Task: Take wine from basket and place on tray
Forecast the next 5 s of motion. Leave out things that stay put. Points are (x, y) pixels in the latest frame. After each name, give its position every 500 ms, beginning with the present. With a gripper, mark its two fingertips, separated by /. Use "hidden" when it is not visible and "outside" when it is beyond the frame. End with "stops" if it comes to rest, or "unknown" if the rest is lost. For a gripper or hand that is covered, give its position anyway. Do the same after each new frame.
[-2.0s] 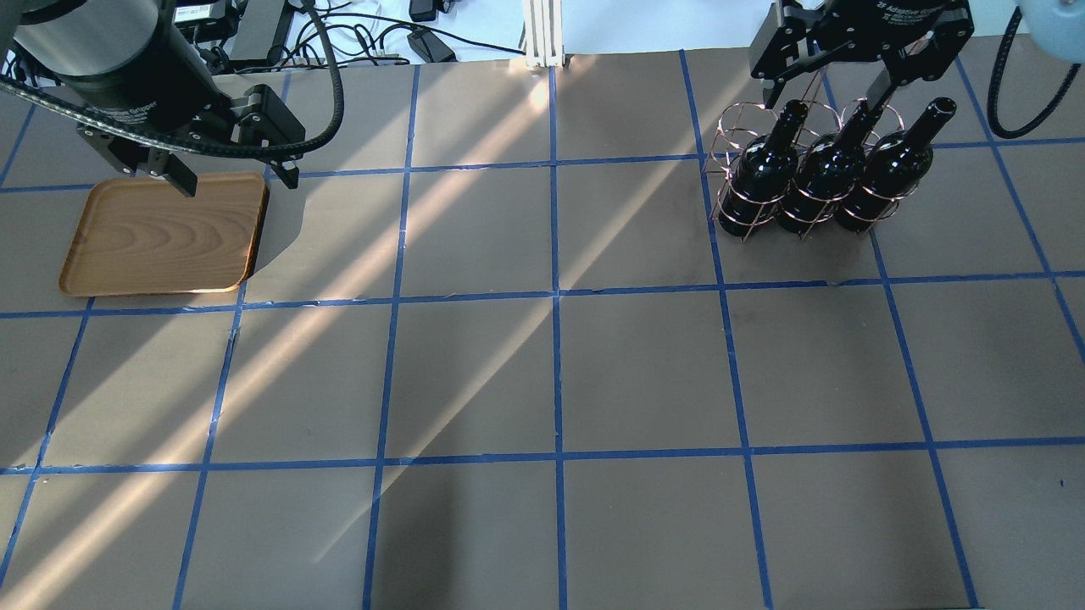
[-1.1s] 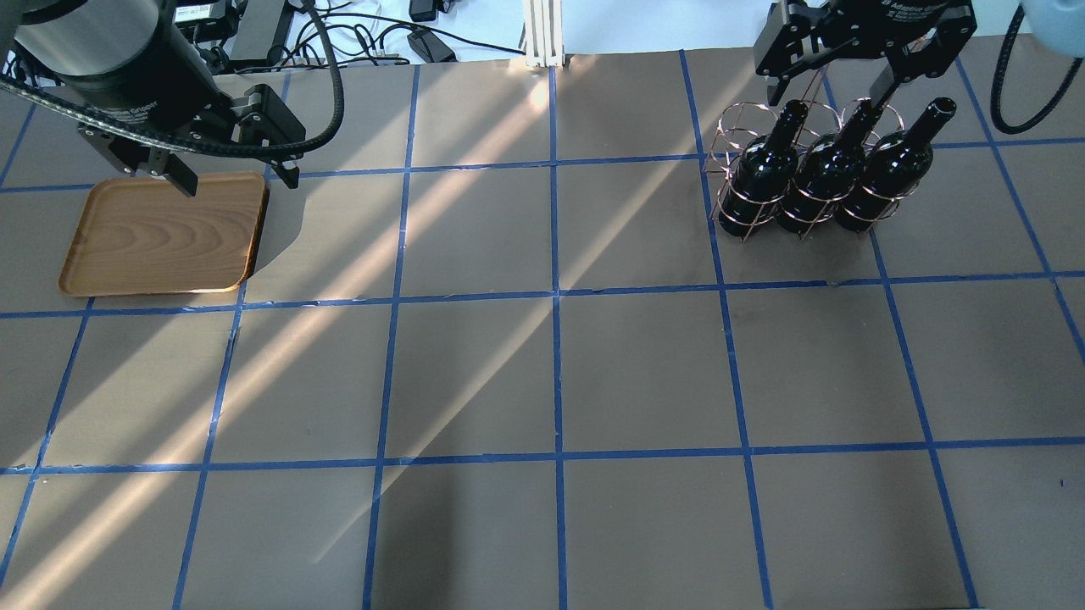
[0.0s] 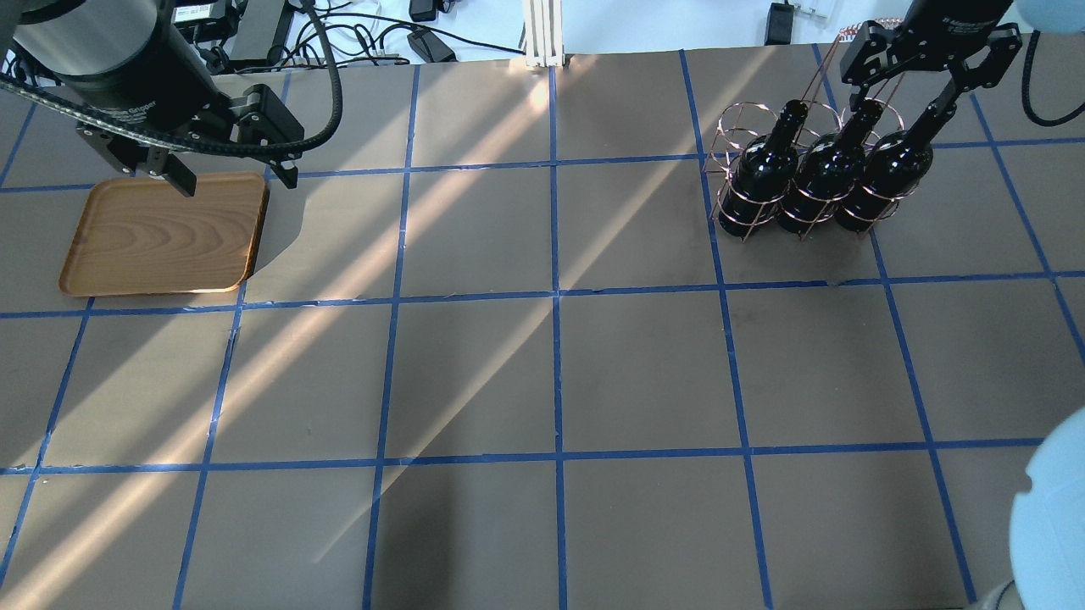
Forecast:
dark wine bottle: (827, 171) (827, 171) (827, 171) (827, 171) (827, 171) (829, 166) (839, 139) (868, 135) (804, 181) (698, 223) (585, 262)
robot's right gripper: (859, 104)/(940, 107) (833, 119)/(907, 122) (826, 131)/(892, 133) (835, 128)/(874, 129) (832, 125)/(872, 126) (839, 126)/(864, 126) (857, 80)/(884, 81) (898, 60)/(930, 62) (836, 106)/(868, 107) (681, 155)/(710, 159) (553, 214)/(579, 218)

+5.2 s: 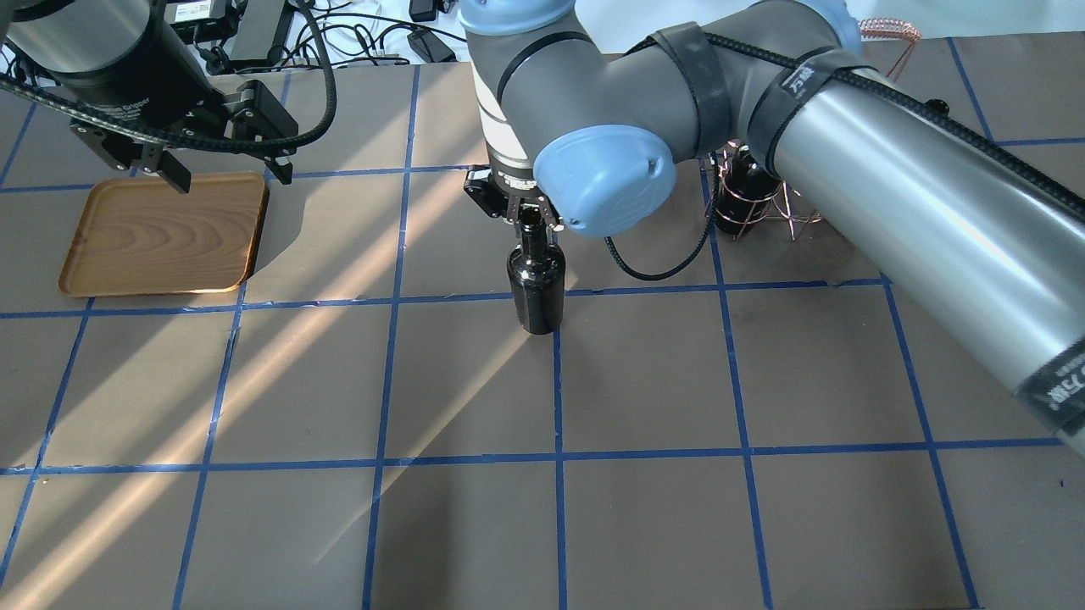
dark wine bottle: (536, 280) (514, 278) (493, 275) (487, 276) stops
robot's left gripper: (190, 183)/(284, 175) (176, 182)/(270, 171) (174, 183)/(268, 172) (176, 184)/(270, 173) (176, 185)/(270, 175) (176, 191)/(270, 180) (177, 206)/(271, 196) (189, 206)/(280, 196) (274, 178)/(360, 167) (373, 189)/(454, 186) (430, 208)/(505, 210)
robot's right gripper: (528, 230)/(554, 234) (504, 234)/(530, 238) (481, 229)/(505, 234) (476, 228)/(501, 233) (468, 232)/(502, 238) (446, 225)/(518, 239) (456, 200)/(534, 212) (560, 172)/(647, 175) (702, 153)/(796, 156) (756, 138)/(852, 145) (779, 153)/(879, 152)

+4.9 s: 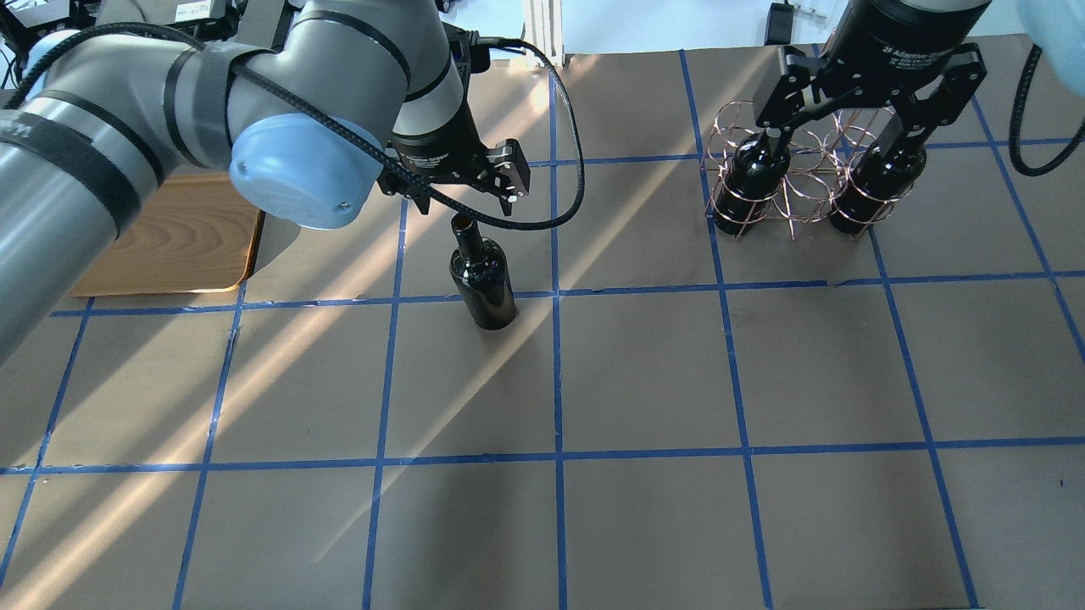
dark wine bottle: (481, 278) (481, 278) (481, 278) (481, 278) (478, 273) (417, 225) (329, 199) (235, 192) (140, 186) (120, 187) (116, 190)
robot's left gripper: (425, 206)/(501, 207) (441, 224)/(509, 226) (440, 228)/(495, 229) (446, 233)/(483, 234) (450, 232)/(476, 233) (395, 183)/(422, 183) (254, 124)/(282, 124) (104, 124)/(131, 123) (45, 126)/(70, 126) (36, 134)/(59, 136) (39, 139)/(62, 141)
robot's right gripper: (776, 149)/(876, 149) (781, 150)/(880, 148) (758, 129)/(853, 131) stops

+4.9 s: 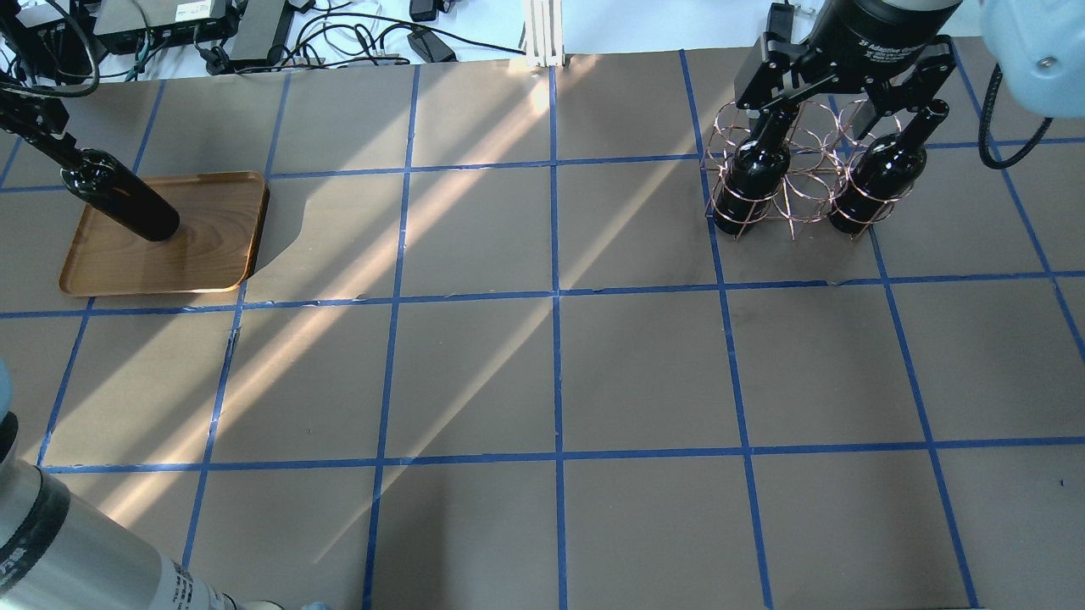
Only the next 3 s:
robot's left gripper: (39, 139)/(61, 140) (42, 139)/(64, 140) (51, 138)/(73, 139) (50, 141)/(73, 142) (24, 133)/(74, 135) outside/(67, 130) (106, 141)/(196, 131)

